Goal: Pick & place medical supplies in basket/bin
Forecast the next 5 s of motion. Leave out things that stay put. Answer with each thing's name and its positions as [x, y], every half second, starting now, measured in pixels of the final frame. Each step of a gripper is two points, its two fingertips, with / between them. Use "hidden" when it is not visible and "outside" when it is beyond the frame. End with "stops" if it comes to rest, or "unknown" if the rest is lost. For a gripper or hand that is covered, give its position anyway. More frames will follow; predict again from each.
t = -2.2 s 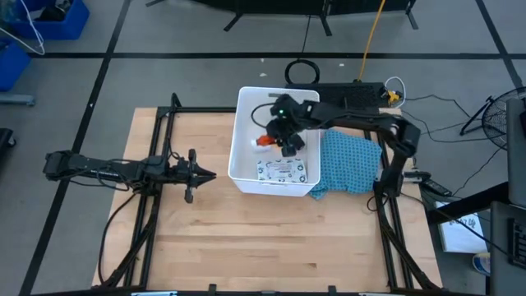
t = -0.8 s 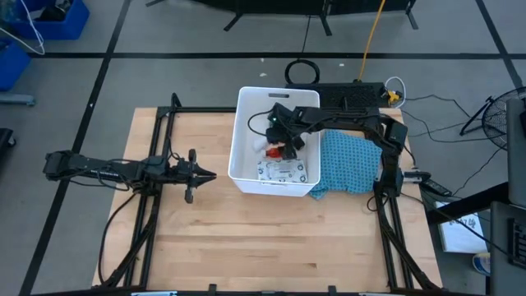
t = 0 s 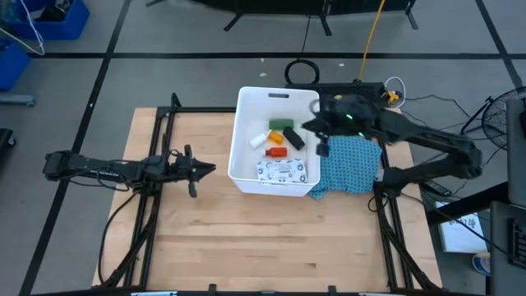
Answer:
red bottle with white cap: [275, 152] [275, 152] [275, 152] [274, 152] [270, 150] [267, 149] [265, 149] [265, 148] [265, 148] [267, 147] [270, 148]
white plastic bin: [275, 141] [275, 141] [275, 141] [275, 140] [271, 138] stops
green roll: [281, 124] [281, 124] [281, 124] [279, 124] [272, 121] [268, 120] [265, 119] [265, 119] [266, 119] [271, 119] [273, 120]
black roll: [293, 138] [293, 138] [293, 138] [292, 137] [286, 133] [282, 132] [280, 131] [280, 131] [281, 131] [284, 131] [286, 132]
orange pill bottle: [275, 136] [275, 136] [275, 136] [273, 136] [268, 135] [264, 134] [261, 133] [261, 133] [262, 132] [265, 132] [267, 132]
white gauze roll: [300, 131] [300, 131] [300, 131] [298, 130] [291, 125] [287, 124] [284, 123] [284, 123] [285, 123] [290, 124] [292, 125]
robot's left gripper: [216, 166]/[216, 169] [217, 173]/[217, 173] [223, 172]/[223, 172] [231, 173]/[231, 173] [237, 179]/[237, 180] [231, 173]/[231, 174] [218, 151]/[218, 151] [212, 126]/[212, 126] [227, 121]/[227, 121] [231, 121]/[231, 122] [220, 122]/[220, 122]
robot's right gripper: [301, 125]/[301, 124] [334, 118]/[334, 118] [335, 116]/[335, 116] [325, 116]/[325, 116] [315, 116]/[315, 116] [317, 122]/[317, 122] [321, 137]/[321, 137] [311, 147]/[311, 147] [305, 155]/[305, 155] [302, 160]/[302, 160] [309, 159]/[309, 159]

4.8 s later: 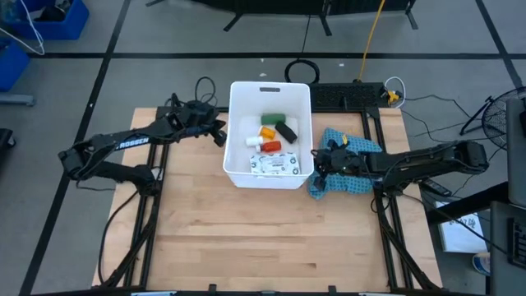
robot's left gripper: [227, 123]/[227, 123] [212, 132]/[212, 132] [216, 167]/[216, 167] [211, 162]/[211, 162] [209, 168]/[209, 168] stops
robot's right gripper: [304, 161]/[304, 161] [316, 165]/[316, 165] [322, 182]/[322, 182] [332, 169]/[332, 169] [336, 170]/[336, 170] [333, 169]/[333, 169] [335, 163]/[335, 163] stops

